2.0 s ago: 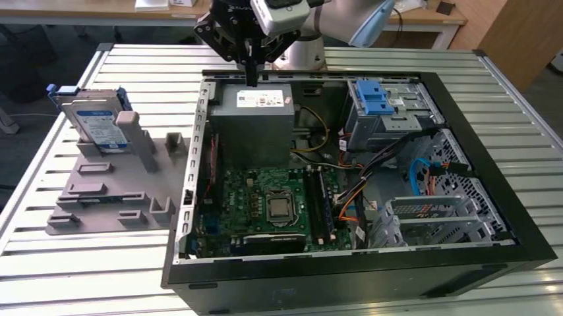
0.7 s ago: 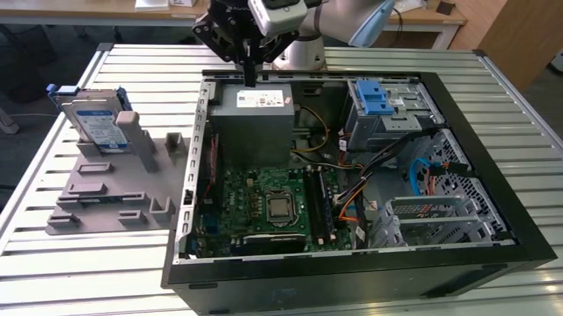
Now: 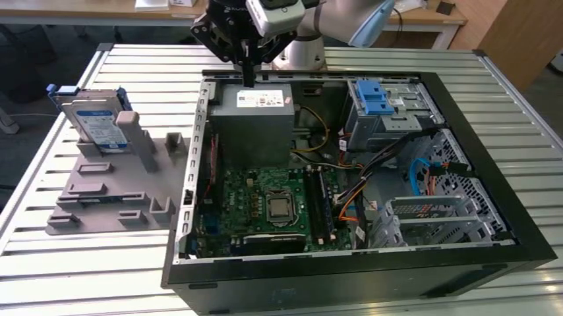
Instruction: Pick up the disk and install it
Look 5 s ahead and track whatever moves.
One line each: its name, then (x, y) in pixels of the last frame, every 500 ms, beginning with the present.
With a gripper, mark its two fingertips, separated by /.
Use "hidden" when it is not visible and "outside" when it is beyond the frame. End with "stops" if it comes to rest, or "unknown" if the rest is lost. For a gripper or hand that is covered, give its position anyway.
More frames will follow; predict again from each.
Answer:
gripper: (252, 86)/(251, 86) (251, 86)/(251, 86) (250, 86)/(250, 86) (250, 86)/(249, 86) (249, 86)/(249, 86) (248, 87)/(248, 87) (247, 87)/(246, 87) (245, 87)/(244, 87) stops

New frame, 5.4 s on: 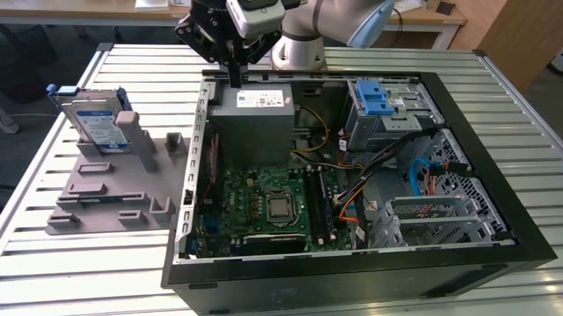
gripper: (239, 87)/(239, 87) (238, 87)/(238, 87) (237, 87)/(236, 87) (235, 87)/(235, 87) (234, 87)/(233, 87) (232, 87)/(232, 87) (231, 88)/(231, 88) (230, 88)/(229, 88) (227, 88)/(227, 88) (223, 88)/(223, 88) (220, 88)/(219, 88)

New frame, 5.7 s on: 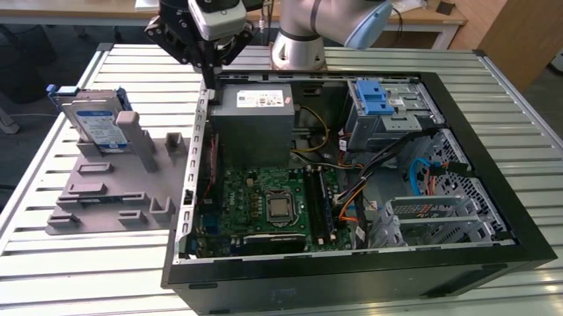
gripper: (215, 89)/(215, 89) (213, 89)/(212, 89) (210, 89)/(209, 89) (207, 89)/(207, 89) (205, 89)/(204, 89) (202, 90)/(201, 90) (198, 90)/(197, 90) (194, 90)/(193, 90) (189, 90)/(189, 90) (181, 90)/(181, 90) (174, 90)/(173, 90)

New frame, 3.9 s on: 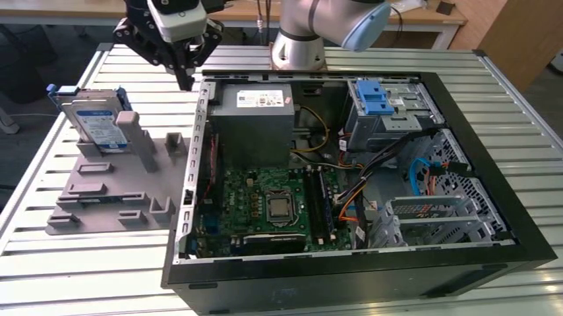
gripper: (190, 90)/(190, 90) (183, 90)/(182, 90) (175, 90)/(174, 90) (170, 90)/(170, 90) (166, 91)/(166, 91) (163, 91)/(162, 91) (158, 91)/(158, 91) (154, 92)/(154, 92) (150, 92)/(149, 92) (145, 92)/(145, 92) (140, 93)/(140, 93)

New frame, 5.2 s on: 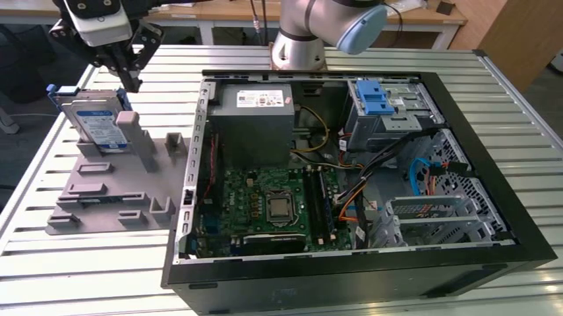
gripper: (138, 93)/(137, 93) (132, 93)/(131, 93) (127, 93)/(126, 93) (121, 92)/(120, 92) (117, 90)/(117, 90) (110, 89)/(110, 89) (102, 87)/(102, 87) (93, 86)/(92, 86) (85, 86)/(84, 86) (77, 85)/(77, 85) (70, 83)/(69, 83)

